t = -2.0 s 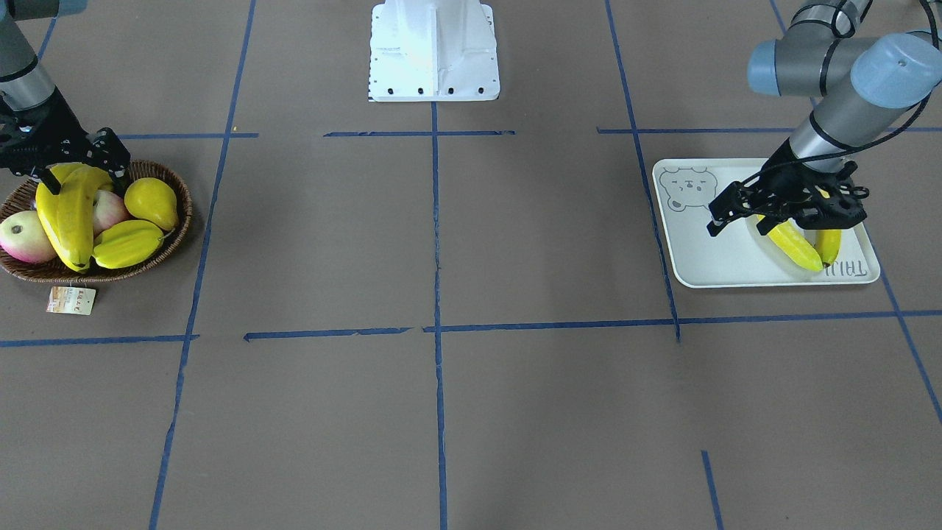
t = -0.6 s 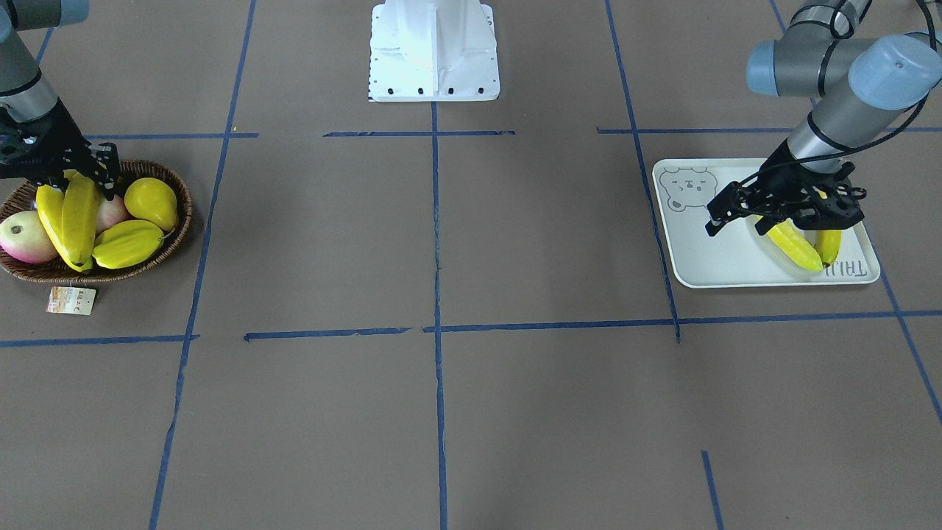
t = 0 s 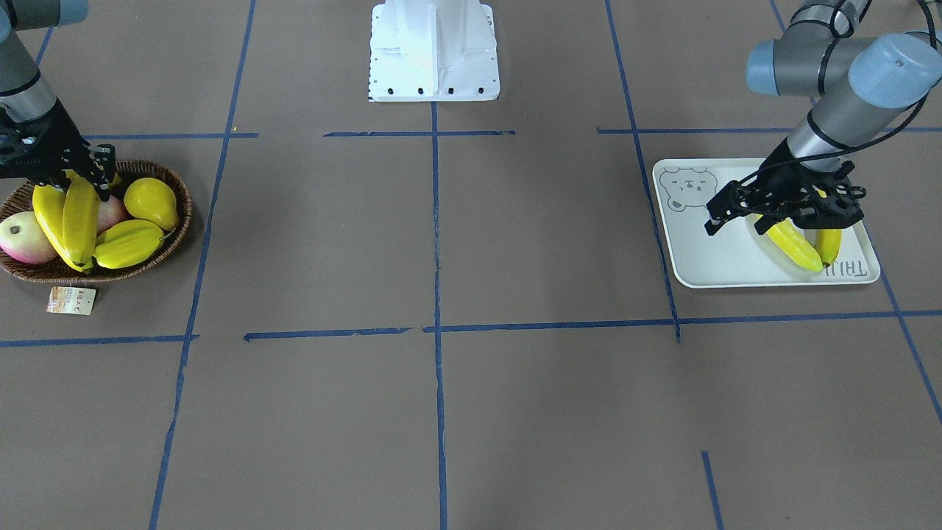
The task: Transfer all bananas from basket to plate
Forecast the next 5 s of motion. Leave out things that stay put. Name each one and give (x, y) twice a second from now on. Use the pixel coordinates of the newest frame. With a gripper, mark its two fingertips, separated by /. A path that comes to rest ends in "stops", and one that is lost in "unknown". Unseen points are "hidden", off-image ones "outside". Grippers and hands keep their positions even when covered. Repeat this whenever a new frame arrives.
yellow banana: (81, 215) (84, 206) (88, 195) (91, 185) (191, 199) (286, 200) (372, 189) (414, 182) (427, 178) (439, 175) (441, 173)
robot's left gripper: (754, 232)/(708, 232) (749, 228)/(704, 229) (746, 227)/(701, 228) (727, 230)/(682, 231) (641, 225)/(598, 225) (554, 200)/(509, 193) (505, 181)/(459, 168) (465, 176)/(420, 167) (458, 187)/(418, 183) (452, 192)/(420, 190) (447, 193)/(424, 192)
robot's right gripper: (110, 198)/(79, 200) (109, 191)/(84, 192) (96, 162)/(71, 165) (126, 169)/(103, 176) (207, 189)/(185, 199) (322, 175)/(301, 187) (395, 160)/(375, 174) (438, 158)/(419, 172) (451, 150)/(433, 165) stops

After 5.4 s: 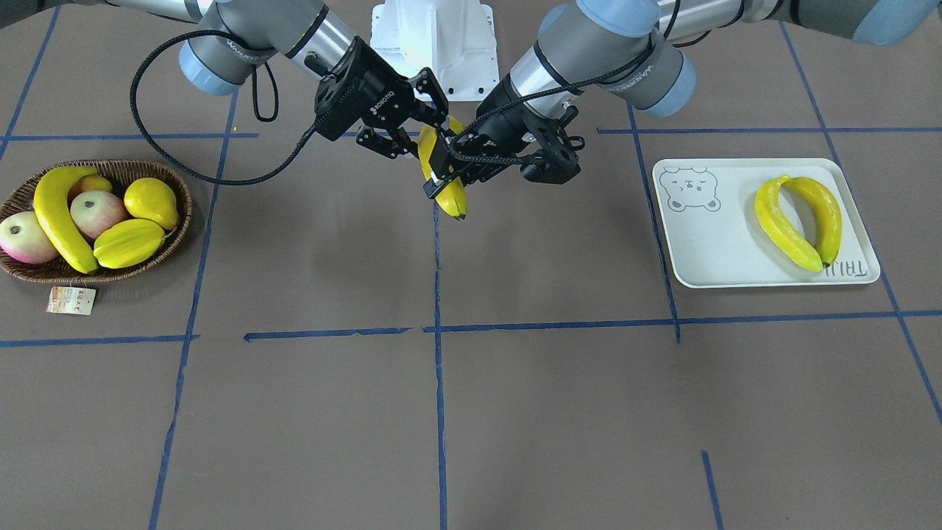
yellow banana: (443, 171) (471, 184) (499, 198) (546, 207) (611, 213) (666, 219) (718, 226) (756, 233) (765, 240) (769, 245) (771, 247)
robot's left gripper: (444, 194)/(428, 193) (448, 196)/(432, 196) (483, 215)/(468, 217) (558, 247)/(545, 254) (631, 246)/(618, 255) (700, 228)/(685, 237) (749, 235)/(736, 245) (781, 261)/(770, 272) (798, 266)/(781, 282) (810, 243)/(776, 267) (740, 203)/(698, 219)
robot's right gripper: (456, 145)/(436, 162) (464, 130)/(421, 165) (453, 135)/(408, 167) (417, 130)/(365, 152) (363, 148)/(305, 156) (312, 163)/(249, 168) (304, 162)/(240, 168) (305, 160)/(241, 166) (306, 159)/(242, 165) (293, 161)/(229, 165) (232, 157)/(166, 162)

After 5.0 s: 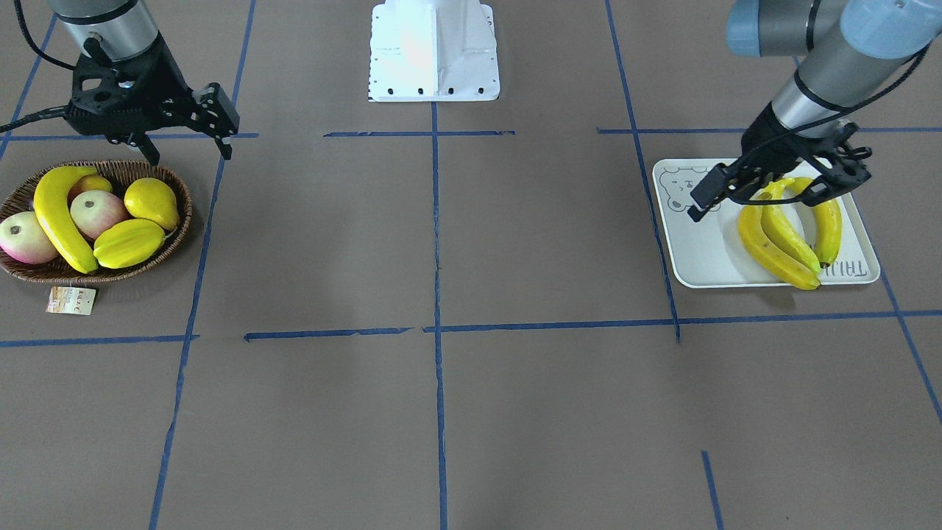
bright yellow banana: (59, 218) (59, 218) (59, 218) (59, 218) (59, 218) (62, 217) (67, 216) (70, 215) (41, 207) (75, 211) (196, 229)
robot's left gripper: (737, 203)/(695, 218) (677, 196)/(631, 207) (668, 195)/(622, 205) (667, 195)/(621, 204) (667, 194)/(621, 204) (666, 194)/(620, 203) (664, 191)/(618, 201) (657, 188)/(612, 199) (651, 187)/(605, 198) (630, 188)/(583, 192) (588, 188)/(540, 187)
robot's right gripper: (230, 156)/(163, 162) (156, 148)/(90, 157) (110, 165)/(52, 180) (66, 181)/(19, 201) (66, 188)/(21, 204) (81, 190)/(38, 204) (82, 193)/(54, 203) (79, 190)/(59, 198) (47, 178)/(26, 188) (71, 193)/(49, 207) (191, 217)/(169, 232)

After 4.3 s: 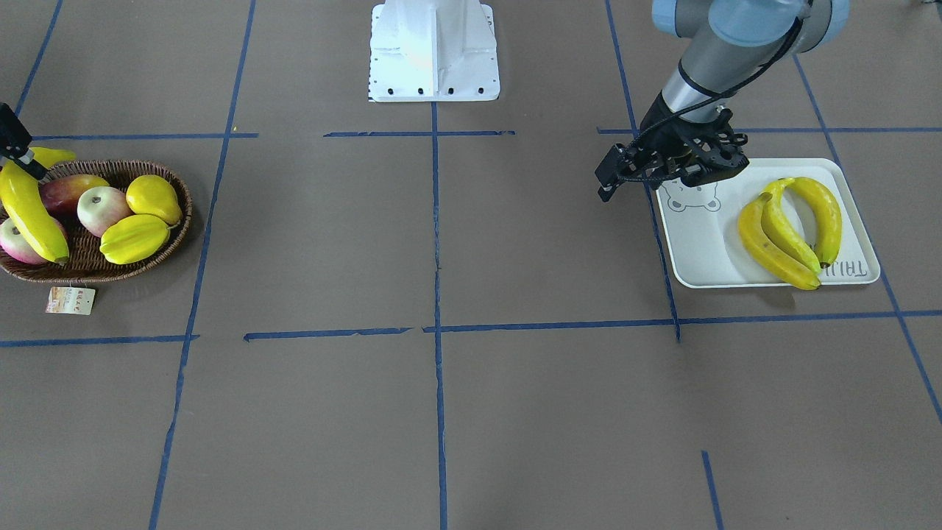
bright yellow banana: (31, 205) (152, 223) (273, 241) (354, 242) (393, 225) (432, 208) (434, 206) (435, 205) (437, 204) (441, 203) (467, 209)
robot's left gripper: (639, 187)/(593, 194) (605, 189)/(557, 189) (559, 183)/(512, 182) (505, 191)/(464, 199) (475, 205)/(435, 218) (463, 222)/(427, 237) (458, 225)/(425, 239) (454, 227)/(426, 238) (448, 231)/(432, 237) (453, 232)/(437, 238) (467, 235)/(452, 241)
robot's right gripper: (50, 183)/(28, 196) (138, 208)/(116, 224) (279, 224)/(256, 239) (380, 208)/(357, 221) (427, 187)/(404, 200) (438, 177)/(415, 191) (440, 175)/(417, 189) (442, 174)/(419, 188) (442, 174)/(420, 188) (452, 161)/(405, 189) (450, 153)/(401, 181)

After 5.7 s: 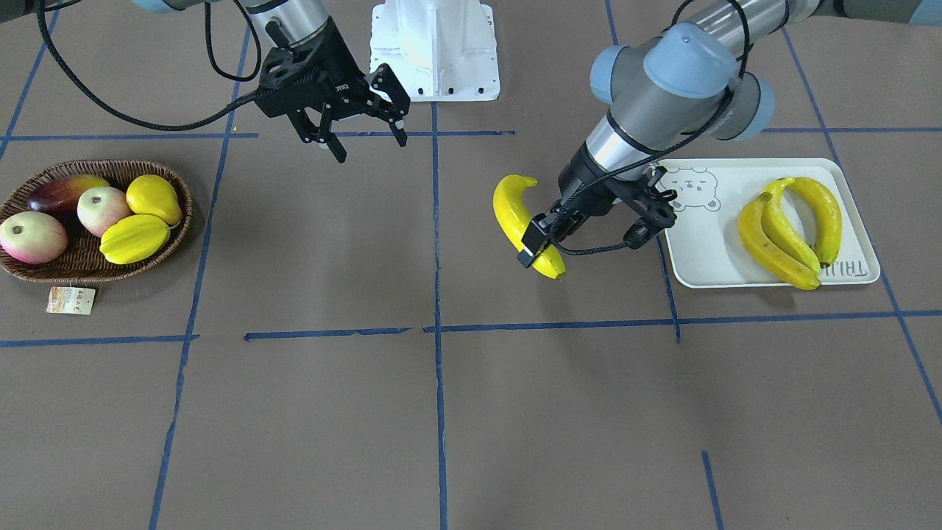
bright yellow banana: (523, 225) (609, 199) (691, 175) (706, 208) (722, 228) (738, 241) (752, 252) stops
robot's left gripper: (552, 255)/(538, 263) (637, 218)/(619, 226) (705, 202)/(688, 212) (724, 229)/(710, 241) (740, 263)/(728, 274) (773, 279)/(759, 291) (793, 264)/(762, 287) (832, 259)/(791, 269) (937, 253)/(879, 248) outside/(941, 208) outside
robot's right gripper: (392, 147)/(335, 159) (308, 169)/(244, 175) (177, 187)/(107, 197) (38, 184)/outside outside outside outside outside outside outside outside

